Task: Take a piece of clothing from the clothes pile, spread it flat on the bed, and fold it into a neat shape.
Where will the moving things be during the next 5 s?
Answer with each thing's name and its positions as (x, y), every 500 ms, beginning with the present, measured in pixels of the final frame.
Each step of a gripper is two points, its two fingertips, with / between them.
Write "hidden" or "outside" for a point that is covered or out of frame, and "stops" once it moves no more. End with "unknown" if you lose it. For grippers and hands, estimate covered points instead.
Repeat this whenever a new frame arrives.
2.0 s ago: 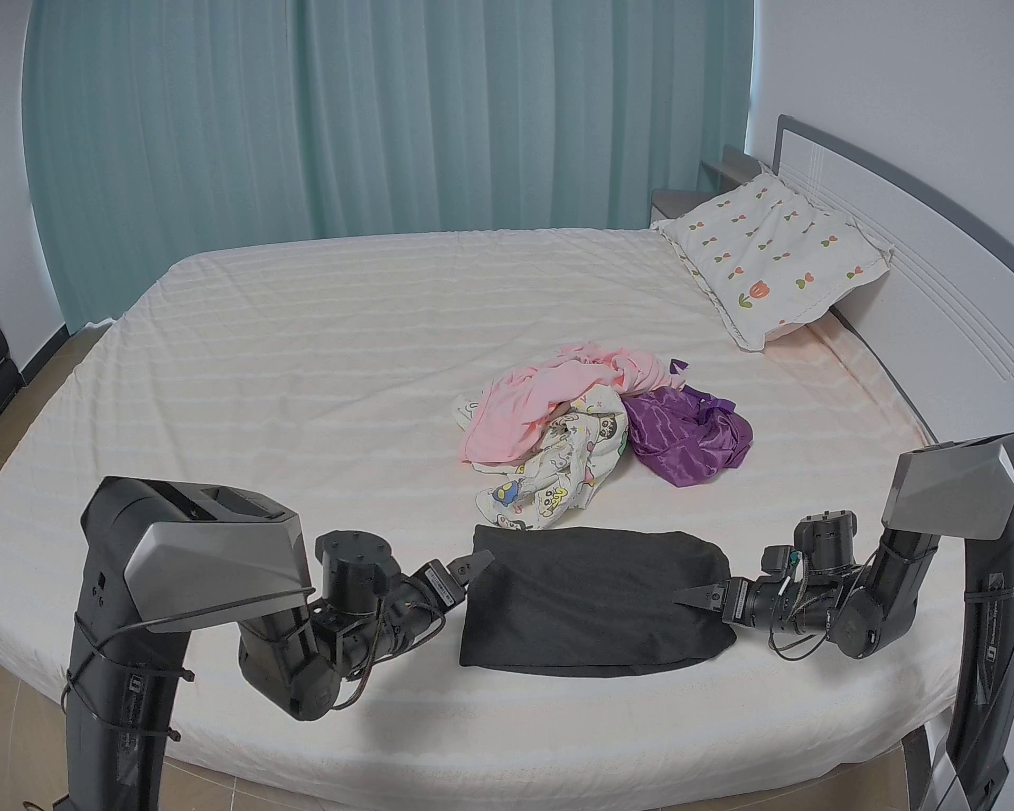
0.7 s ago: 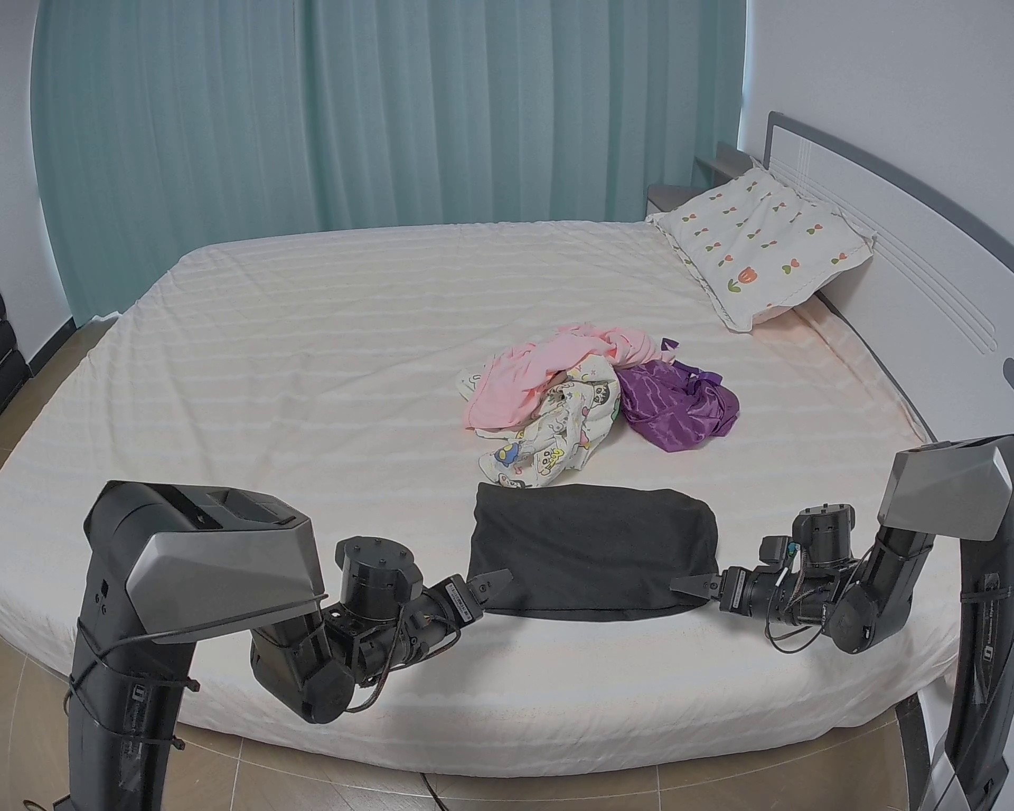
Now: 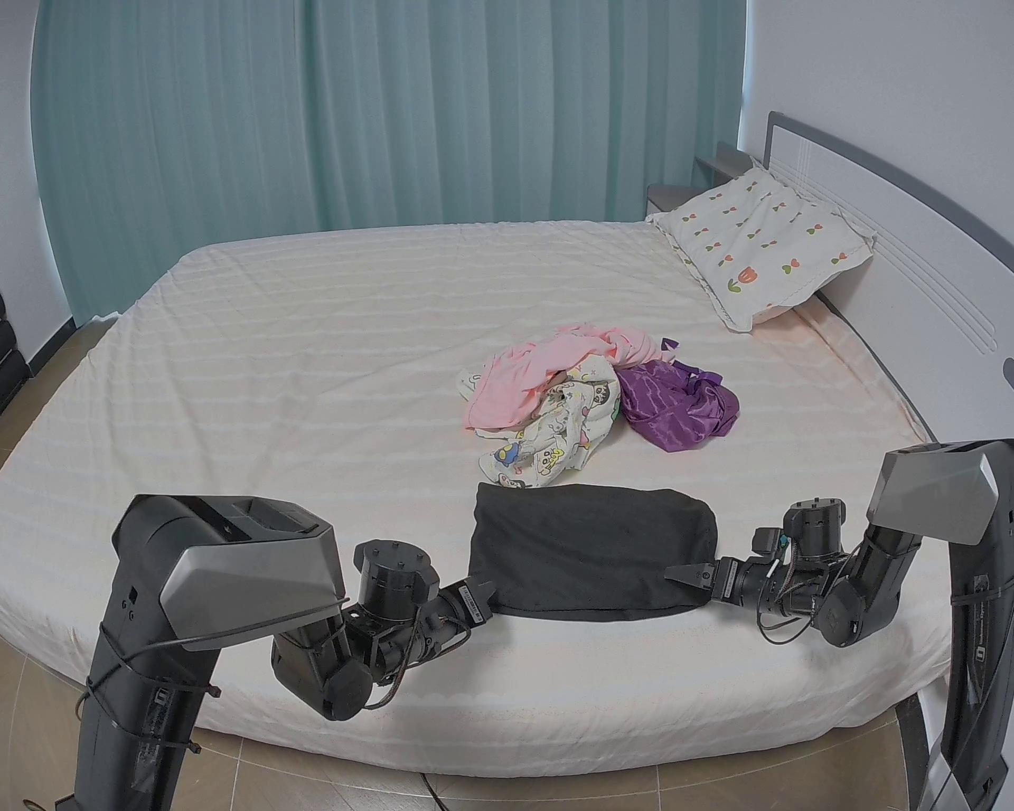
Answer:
black garment: (593, 553) (591, 556) (591, 562) (596, 572) stops
robot's left gripper: (473, 592)/(490, 584) (475, 600)/(479, 599) (455, 617)/(458, 615) (446, 633)/(452, 630) (412, 642)/(473, 613) (407, 635)/(465, 600) (406, 635)/(464, 599) (407, 635)/(465, 600) (406, 631)/(464, 595) (351, 536)/(408, 492) (192, 469)/(248, 412)
robot's right gripper: (669, 570)/(710, 583) (684, 594)/(688, 595) (698, 588)/(701, 590) (697, 609)/(703, 611) (693, 546)/(730, 569) (685, 487)/(720, 520) (671, 506)/(681, 516) (685, 501)/(687, 504) (693, 473)/(726, 515) (755, 444)/(789, 491) (861, 441)/(897, 477)

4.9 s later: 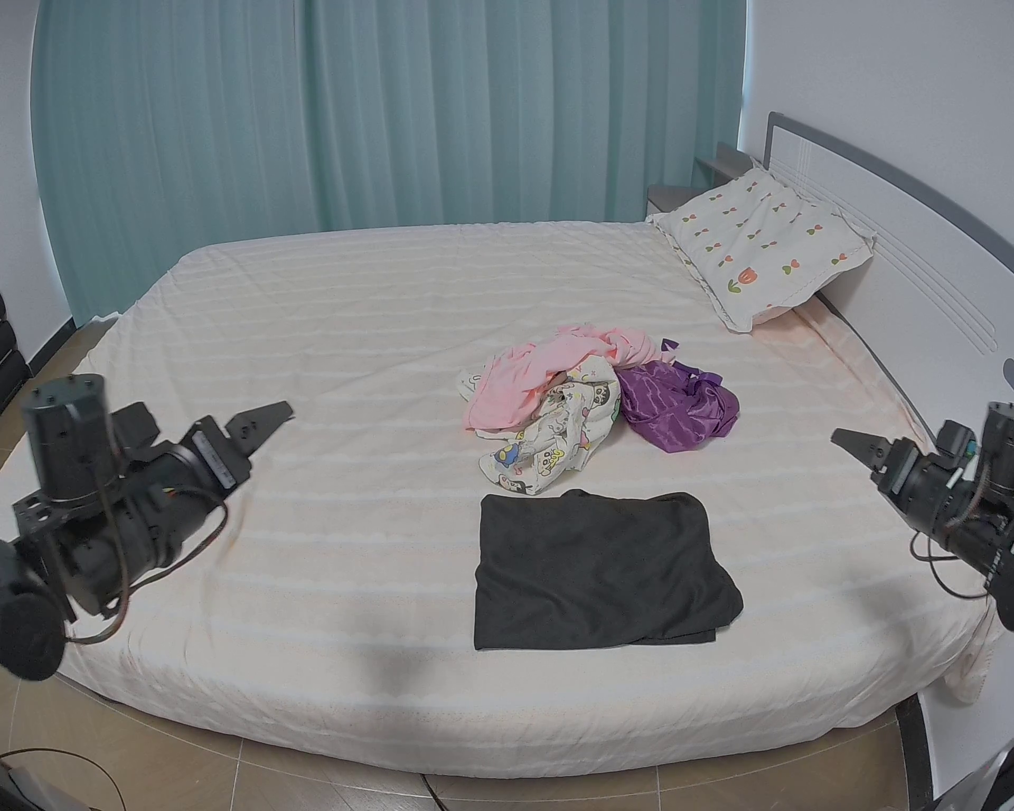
robot's left gripper: (232, 468)/(290, 413) (52, 535)/(92, 492) outside/(8, 600) outside/(24, 650) (20, 663)/(82, 683) (52, 677)/(123, 718) stops
robot's right gripper: (836, 434)/(872, 474) (933, 530)/(964, 543) (926, 697)/(970, 663) (943, 700)/(993, 657) (940, 701)/(995, 655) (948, 693)/(1002, 652) (947, 693)/(1004, 649) (965, 672)/outside (958, 679)/(1012, 635) (948, 688)/(1003, 649) (948, 688)/(1003, 649)

